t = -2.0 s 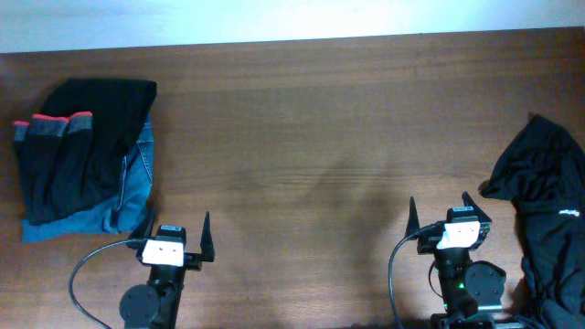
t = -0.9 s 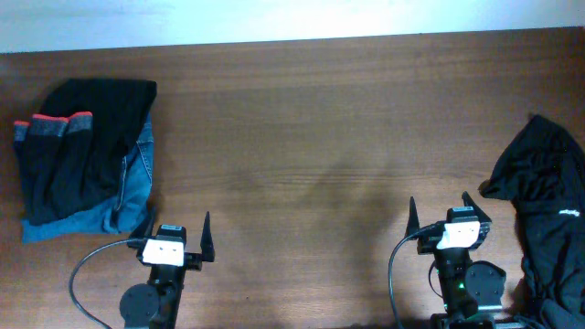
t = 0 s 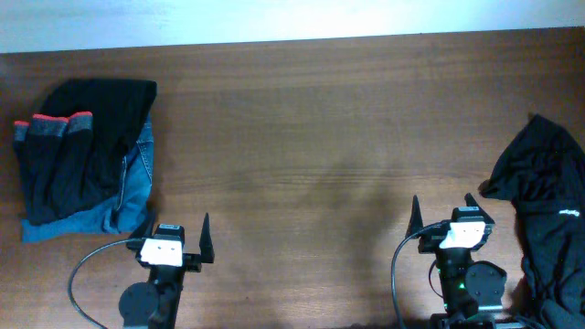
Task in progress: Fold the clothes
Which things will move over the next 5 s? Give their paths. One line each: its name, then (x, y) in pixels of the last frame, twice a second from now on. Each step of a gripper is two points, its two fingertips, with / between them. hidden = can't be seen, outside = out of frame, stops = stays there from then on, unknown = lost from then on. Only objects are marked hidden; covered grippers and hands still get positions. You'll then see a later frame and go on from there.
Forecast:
black polo shirt with white logo: (547, 190) (547, 190) (547, 190) (547, 190) (547, 190) (532, 178) (495, 148) (457, 118) (415, 103) (386, 101) (382, 96)
robot's left gripper: (155, 210)/(205, 215) (134, 191)/(189, 192) (138, 154)/(191, 156) (139, 145)/(191, 147) (141, 146)/(192, 147) (141, 146)/(192, 147) (141, 146)/(192, 147) (139, 139)/(191, 141) (141, 139)/(192, 141) (138, 128)/(190, 130) (167, 106)/(217, 117)
robot's right gripper: (416, 198)/(465, 195) (428, 178)/(480, 176) (424, 145)/(475, 141) (522, 177)/(562, 207) (533, 207)/(555, 229) (531, 193)/(552, 215) (538, 203)/(538, 203) (546, 60)/(546, 60) (367, 72)/(368, 72) (359, 59)/(359, 59) outside

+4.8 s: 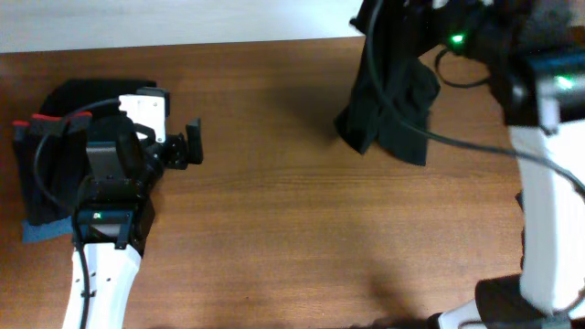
black polo shirt with white logo: (389, 91) (371, 103) (353, 114) (342, 121) (342, 121) (342, 121) (342, 121) (342, 121) (342, 121) (342, 121) (334, 114)
robot's left gripper: (145, 116)/(197, 121) (200, 91)/(244, 109) (284, 110)/(320, 136) (274, 106)/(314, 127) (287, 125)/(323, 144) (304, 139)/(304, 139) (273, 147)/(296, 155) (270, 154)/(296, 163) (280, 152)/(296, 158) (291, 156)/(291, 156) (275, 141)/(275, 141)

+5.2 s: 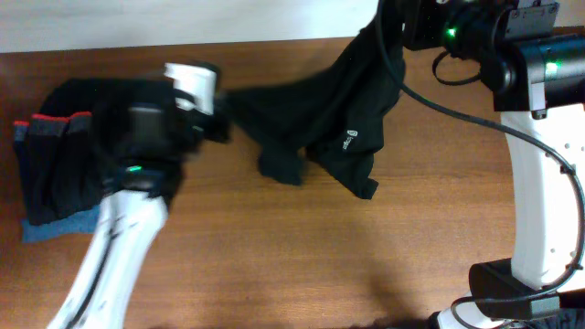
black polo shirt with white logo: (331, 111) (300, 96) (310, 109) (306, 129) (303, 144) (303, 153) stops
robot's left gripper: (224, 92)/(224, 92) (140, 40)/(140, 40) (115, 60)/(115, 60) (118, 70)/(118, 70) (170, 67)/(170, 67) (169, 78)/(209, 76) (172, 132)/(212, 126) (174, 172)/(214, 164) (174, 181)/(215, 172) (180, 197)/(220, 189) (192, 207)/(231, 202)
robot's right gripper: (400, 2)/(400, 2) (465, 6)/(466, 6) (560, 28)/(561, 28) (561, 41)/(562, 41) (451, 36)/(452, 36) (426, 52)/(473, 51) (412, 101)/(459, 100) (394, 124)/(439, 128) (424, 163)/(467, 176) (385, 197)/(417, 207) (381, 214)/(411, 225)

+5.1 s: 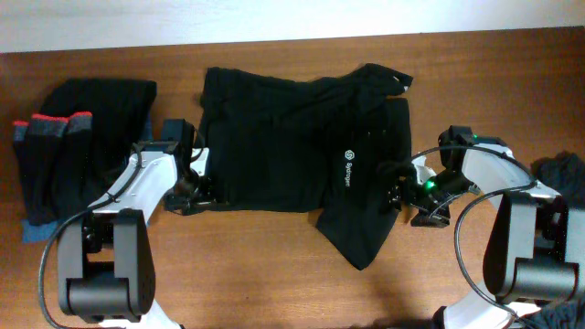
black polo shirt with white logo: (303, 152) (304, 152) (304, 152) (305, 152) (305, 151) (304, 148) (298, 133) (300, 132) stops
robot's left gripper: (189, 206)/(229, 202) (185, 210)/(225, 205) (181, 214)/(221, 209) (192, 205)/(224, 201) (211, 204)/(211, 204) (200, 196)/(201, 196) (176, 179)/(176, 179) (171, 152)/(172, 152) (177, 132)/(177, 132) (166, 150)/(205, 144) (161, 123)/(202, 116)
robot's right gripper: (381, 214)/(411, 225) (382, 213)/(411, 223) (380, 212)/(409, 221) (375, 215)/(394, 220) (384, 217)/(385, 218) (391, 201)/(391, 201) (437, 169)/(438, 169) (445, 160)/(445, 160) (426, 128)/(426, 128) (407, 144)/(423, 147) (409, 120)/(433, 124)

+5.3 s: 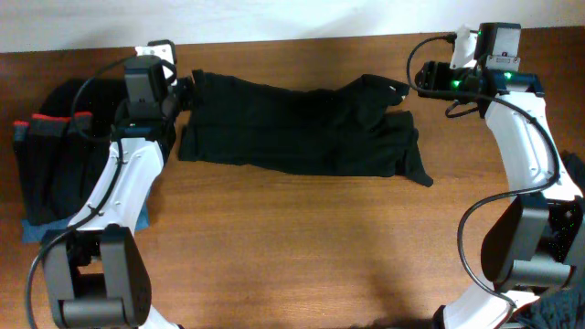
robot's left gripper: (157, 79)/(201, 73) (173, 64)/(213, 61) (182, 72)/(219, 70) (188, 73)/(224, 71) (195, 81)/(230, 78) (197, 73)/(232, 72) (193, 66)/(230, 63) (191, 62)/(228, 59) (191, 73)/(228, 69) (200, 81)/(234, 74) (204, 82)/(238, 76)
robot's right gripper: (417, 77)/(444, 80) (391, 76)/(421, 78) (380, 82)/(408, 83) (380, 87)/(405, 88) (380, 97)/(401, 99) (390, 99)/(390, 99) (396, 81)/(396, 81) (387, 92)/(388, 92) (384, 94)/(384, 94) stops

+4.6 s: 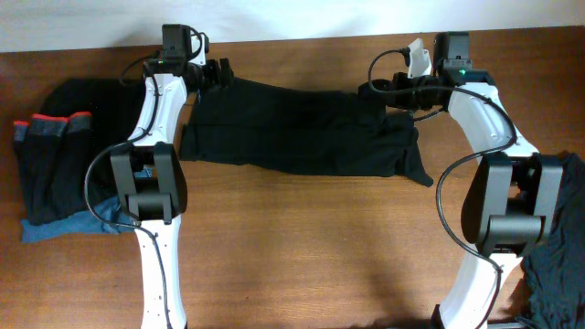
black polo shirt with white logo: (303, 130) (303, 130) (304, 130) (303, 131) (316, 147) (318, 151) stops
robot's left gripper: (201, 82)/(234, 75) (206, 82)/(240, 76) (224, 82)/(224, 82) (203, 90)/(203, 90) (202, 123)/(202, 123) (199, 141)/(204, 139) (189, 143)/(206, 137) (191, 141)/(207, 136) (191, 142)/(210, 136) stops
robot's right gripper: (381, 95)/(381, 95) (381, 95)/(381, 95) (381, 95)/(381, 95) (393, 92)/(394, 92) (407, 140)/(408, 140) (416, 146)/(425, 148) (404, 139)/(411, 141) (401, 138)/(406, 139) (400, 141)/(415, 143) (406, 146)/(425, 147) (404, 150)/(425, 152)

